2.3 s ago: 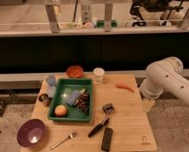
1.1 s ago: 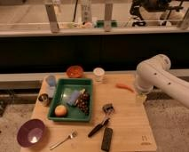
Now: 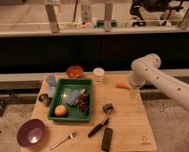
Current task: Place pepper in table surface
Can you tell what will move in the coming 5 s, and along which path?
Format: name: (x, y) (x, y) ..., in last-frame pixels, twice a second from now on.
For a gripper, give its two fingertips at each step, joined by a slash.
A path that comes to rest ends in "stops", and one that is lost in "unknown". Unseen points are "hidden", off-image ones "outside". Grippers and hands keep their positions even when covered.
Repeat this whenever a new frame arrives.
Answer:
robot gripper: (133, 98)/(130, 85) (131, 97)/(128, 83) (130, 96)/(127, 83) stops

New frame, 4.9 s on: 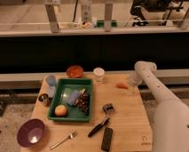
red chili pepper: (125, 87) (125, 87) (125, 87) (125, 87) (125, 87) (125, 87) (127, 89) (129, 92) (128, 92) (126, 93) (124, 93)
robot gripper: (131, 95)/(127, 82) (131, 95)/(127, 82) (131, 94)/(128, 82) (131, 94)/(128, 82) (130, 94)/(127, 82) (129, 92)/(128, 84) (130, 91)/(130, 88) (132, 94)/(132, 90) (131, 94)/(130, 90) (129, 95)/(129, 91) (128, 95)/(127, 91)

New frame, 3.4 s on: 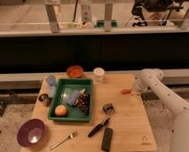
red chili pepper: (130, 92) (128, 92) (126, 93) (124, 93) (123, 93) (121, 94) (119, 94) (117, 95) (116, 94) (116, 92) (117, 92)
robot gripper: (133, 94)/(133, 90) (131, 94)/(131, 90) (130, 95)/(129, 91) (128, 95)/(127, 91) (127, 95)/(125, 91) (125, 95)/(123, 91) (124, 96)/(122, 91) (122, 96)/(120, 91) (121, 96)/(118, 91) (120, 94)/(118, 89) (121, 93)/(119, 89)

